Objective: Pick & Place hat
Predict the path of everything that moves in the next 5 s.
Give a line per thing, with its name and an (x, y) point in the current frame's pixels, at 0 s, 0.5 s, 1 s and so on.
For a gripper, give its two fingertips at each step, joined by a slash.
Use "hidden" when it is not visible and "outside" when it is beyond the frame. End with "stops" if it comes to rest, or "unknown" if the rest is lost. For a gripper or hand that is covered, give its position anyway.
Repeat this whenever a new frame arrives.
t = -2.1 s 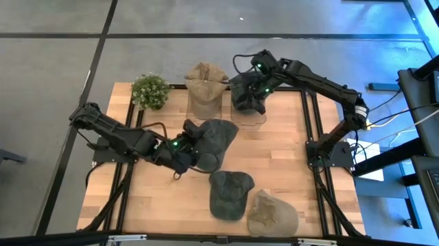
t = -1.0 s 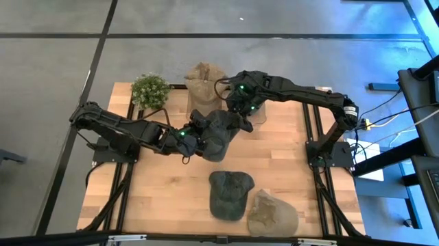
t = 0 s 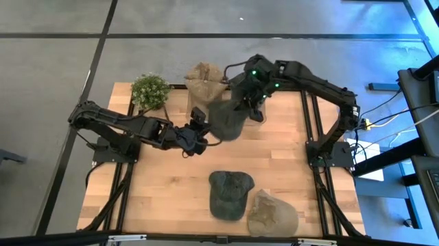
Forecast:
dark green cap: (228, 119) (238, 109) (248, 100) (248, 103) (249, 105) stops
robot's left gripper: (212, 125)/(211, 129) (198, 112)/(198, 119) (193, 115)/(193, 122) (192, 119)/(193, 125) (192, 119)/(193, 126) (195, 119)/(196, 126) (197, 119)/(198, 125) (202, 124)/(203, 131) (204, 128)/(204, 135) (200, 156)/(199, 162) (193, 178)/(192, 185)
robot's right gripper: (235, 111)/(235, 110) (249, 96)/(249, 96) (252, 96)/(252, 96) (253, 99)/(253, 99) (254, 94)/(254, 93) (254, 95)/(255, 92) (256, 83)/(259, 74) (253, 95)/(255, 85) (258, 144)/(254, 134) (258, 188)/(252, 178) (259, 199)/(256, 190)

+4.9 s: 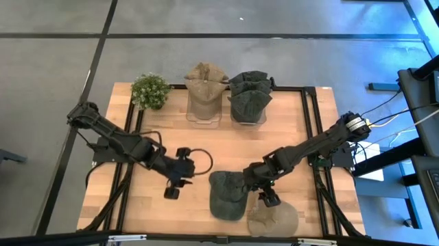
tan cap: (272, 215) (272, 215) (275, 216) (257, 186) (241, 150) (236, 131) (232, 122) (227, 111) (217, 104) (208, 100) (206, 102)
robot's left gripper: (194, 176)/(193, 183) (192, 180)/(191, 187) (193, 179)/(192, 185) (195, 175)/(194, 182) (211, 142)/(213, 155) (217, 121)/(222, 132) (219, 116)/(223, 124) (223, 114)/(223, 115) (214, 96)/(214, 96) (203, 89)/(204, 89) (203, 95)/(203, 96)
robot's right gripper: (260, 199)/(256, 189) (260, 202)/(256, 194) (263, 203)/(263, 201) (262, 193)/(262, 193) (246, 141)/(246, 141) (240, 119)/(240, 118) (235, 113)/(235, 112) (236, 107)/(236, 105) (243, 101)/(246, 89) (251, 94)/(255, 81) (251, 91)/(256, 78)

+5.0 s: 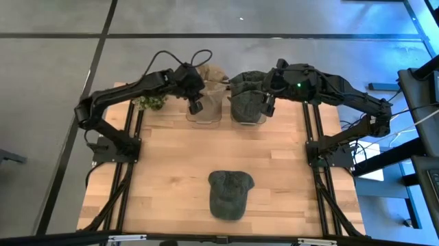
robot's left gripper: (203, 95)/(203, 96) (202, 94)/(203, 95) (199, 87)/(201, 92) (204, 83)/(208, 89) (215, 115)/(217, 122) (211, 145)/(212, 153) (210, 151)/(211, 159) stops
robot's right gripper: (251, 91)/(256, 78) (252, 92)/(257, 80) (253, 93)/(257, 81) (255, 96)/(259, 84) (259, 132)/(259, 121) (257, 166)/(257, 157) (249, 169)/(253, 163) (251, 172)/(253, 167) (248, 181)/(249, 176) (244, 181)/(244, 179) (243, 178)/(243, 178)

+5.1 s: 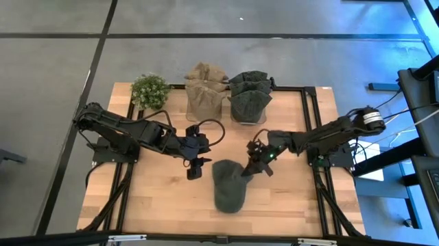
dark green cap: (230, 185) (244, 150) (247, 115) (249, 104) (248, 102) (247, 100) (246, 100) (246, 102) (246, 106) (247, 109) (248, 109)
robot's left gripper: (211, 151)/(211, 160) (207, 151)/(207, 160) (208, 134)/(210, 142) (208, 123)/(211, 131) (207, 114)/(210, 122) (206, 111)/(210, 118) stops
robot's right gripper: (241, 175)/(241, 175) (248, 149)/(248, 149) (254, 111)/(254, 111) (250, 98)/(250, 98) (251, 89)/(251, 89) (251, 89)/(251, 89) (252, 84)/(252, 84) (253, 86)/(253, 86) (261, 101)/(261, 101) (265, 112)/(265, 112) (264, 114)/(264, 112)

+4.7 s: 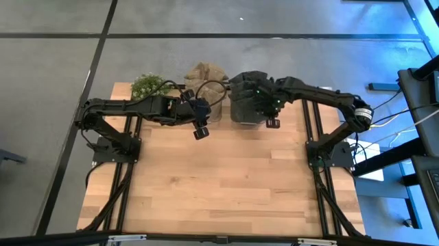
robot's left gripper: (206, 109)/(209, 117) (206, 107)/(209, 114) (203, 100)/(207, 107) (191, 88)/(194, 95) (174, 94)/(177, 100) (169, 102)/(172, 107) (164, 104)/(168, 108) stops
robot's right gripper: (266, 116)/(266, 116) (262, 110)/(262, 107) (261, 104)/(262, 98) (275, 102)/(278, 93) (285, 112)/(289, 105) (282, 116)/(284, 109) (282, 119)/(284, 112) (282, 119)/(284, 112) (279, 118)/(282, 111) stops

